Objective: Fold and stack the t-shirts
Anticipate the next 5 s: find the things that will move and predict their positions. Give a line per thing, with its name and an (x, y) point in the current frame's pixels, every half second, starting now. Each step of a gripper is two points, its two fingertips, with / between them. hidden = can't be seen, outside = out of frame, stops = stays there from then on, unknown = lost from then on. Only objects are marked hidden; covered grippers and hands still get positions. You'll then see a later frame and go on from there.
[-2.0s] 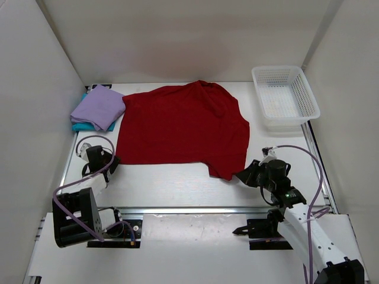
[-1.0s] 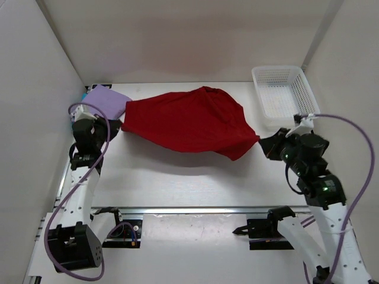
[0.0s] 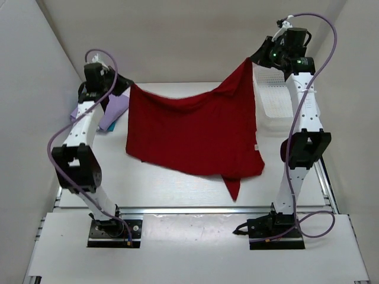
red t-shirt: (198, 131) (198, 72) (194, 92) (187, 132) (188, 136) (187, 134) (185, 122) stops
robot's left gripper: (132, 81)/(132, 81) (86, 15)/(86, 15) (110, 105)/(110, 105) (120, 161)/(120, 161) (123, 160)/(123, 160) (126, 151)/(126, 151) (119, 129)/(119, 129) (120, 132)/(123, 126) (119, 158)/(122, 152) (120, 158)/(122, 152) (123, 152)/(125, 147)
robot's right gripper: (251, 57)/(252, 58) outside (259, 112)/(261, 112) (254, 172)/(256, 173) (258, 187)/(260, 187) (246, 152)/(248, 152) (241, 107)/(243, 107) (237, 106)/(243, 108) (248, 147)/(252, 150) stops

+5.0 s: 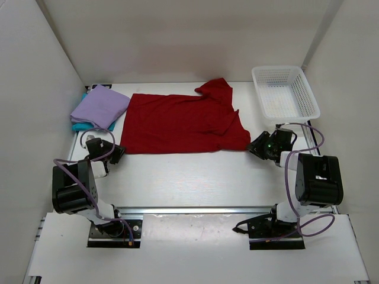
red t-shirt: (185, 122) (186, 124) (188, 129) (191, 141) stops
robot's left gripper: (123, 151)/(124, 147) (123, 150)/(123, 150) (119, 159)/(119, 159) (119, 177)/(125, 166) (141, 162)/(142, 162) (144, 130)/(146, 128) (142, 132)/(142, 131) (139, 132)/(140, 131) (138, 132)/(138, 131) (134, 132)/(134, 132) (135, 131)/(135, 131)
robot's right gripper: (247, 146)/(252, 150) (251, 147)/(252, 148) (257, 161)/(257, 162) (259, 169)/(265, 177) (237, 158)/(238, 159) (231, 114)/(238, 116) (230, 115)/(235, 115) (232, 117)/(235, 117) (232, 121)/(233, 121) (251, 122)/(252, 123) (251, 120)/(255, 122)

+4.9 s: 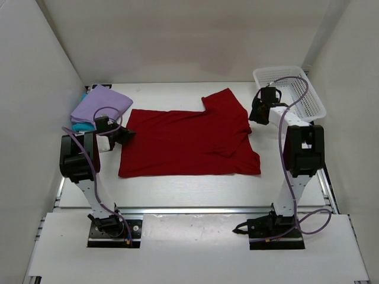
robot's left gripper: (134, 132)/(134, 132) (170, 135)/(171, 134) (172, 161)/(173, 161) (170, 163)/(171, 162) (169, 163)/(170, 162) (176, 165)/(177, 165) (185, 166)/(186, 166) (197, 168)/(198, 168) (192, 165)/(193, 165) (174, 161)/(176, 161) (169, 170)/(171, 169)
robot's right gripper: (251, 119)/(257, 121) (234, 148)/(237, 149) (225, 149)/(231, 151) (225, 148)/(227, 148) (210, 126)/(215, 127) (244, 136)/(249, 139) (243, 135)/(248, 138) (242, 119)/(243, 119) (244, 138)/(248, 140) (260, 164)/(268, 170) (260, 166)/(261, 167)

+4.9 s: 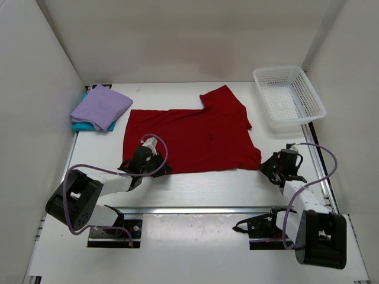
red t-shirt: (192, 137) (193, 141) (193, 141) (193, 142) (194, 148) (194, 151) stops
robot's left gripper: (170, 169)/(171, 168) (162, 174)/(164, 174) (168, 167)/(170, 167) (168, 175)/(170, 175) (164, 175)/(167, 175) (144, 114)/(146, 113) (133, 118)/(138, 115) (136, 114)/(139, 113) (133, 116)/(138, 114) (136, 116)/(138, 115) (137, 117)/(137, 117)
robot's right gripper: (260, 166)/(261, 167) (258, 173)/(260, 174) (238, 169)/(239, 169) (226, 172)/(227, 173) (231, 169)/(236, 170) (212, 175)/(215, 175) (213, 174)/(216, 174) (210, 169)/(213, 169) (215, 156)/(218, 155) (216, 154)/(219, 154) (223, 144)/(226, 144)

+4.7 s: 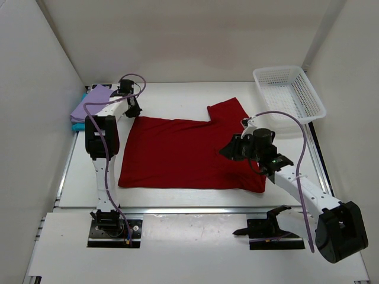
red t-shirt: (194, 151) (194, 151) (194, 151) (194, 151) (194, 151) (194, 151) (193, 152) (192, 155) (192, 158) (192, 162) (192, 163)
robot's left gripper: (137, 116)/(137, 116) (137, 119)/(137, 119) (138, 114)/(138, 114) (140, 112)/(140, 112) (141, 113)/(141, 113) (140, 115)/(140, 115) (132, 120)/(132, 120) (129, 120)/(129, 120) (122, 117)/(122, 117) (120, 131)/(120, 131) (120, 151)/(120, 151)
robot's right gripper: (219, 151)/(222, 151) (229, 129)/(230, 129) (233, 96)/(237, 97) (236, 99)/(242, 101) (232, 99)/(236, 100) (233, 95)/(234, 95) (243, 105)/(244, 105) (245, 128)/(246, 129) (254, 132)/(255, 132) (254, 154)/(256, 155) (257, 164)/(259, 164)

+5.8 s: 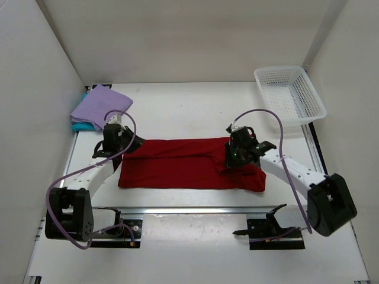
red t-shirt: (192, 163) (192, 163) (192, 164) (191, 165) (189, 159) (177, 137) (173, 130) (174, 130) (184, 132) (198, 141) (198, 141)
robot's left gripper: (142, 140)/(143, 140) (145, 146)/(145, 146) (152, 143)/(152, 143) (140, 147)/(140, 146) (147, 128)/(147, 128) (153, 163)/(153, 163) (157, 173)/(157, 173) (152, 162)/(152, 161) (155, 165)/(155, 165) (161, 180)/(169, 181) (165, 188)/(170, 188)
robot's right gripper: (225, 165)/(226, 165) (221, 182)/(222, 182) (241, 176)/(242, 177) (239, 168)/(240, 168) (220, 145)/(221, 145) (192, 105)/(195, 106) (208, 136)/(213, 135) (168, 163)/(175, 163) (190, 163)/(192, 164) (221, 176)/(227, 178) (221, 192)/(224, 193)

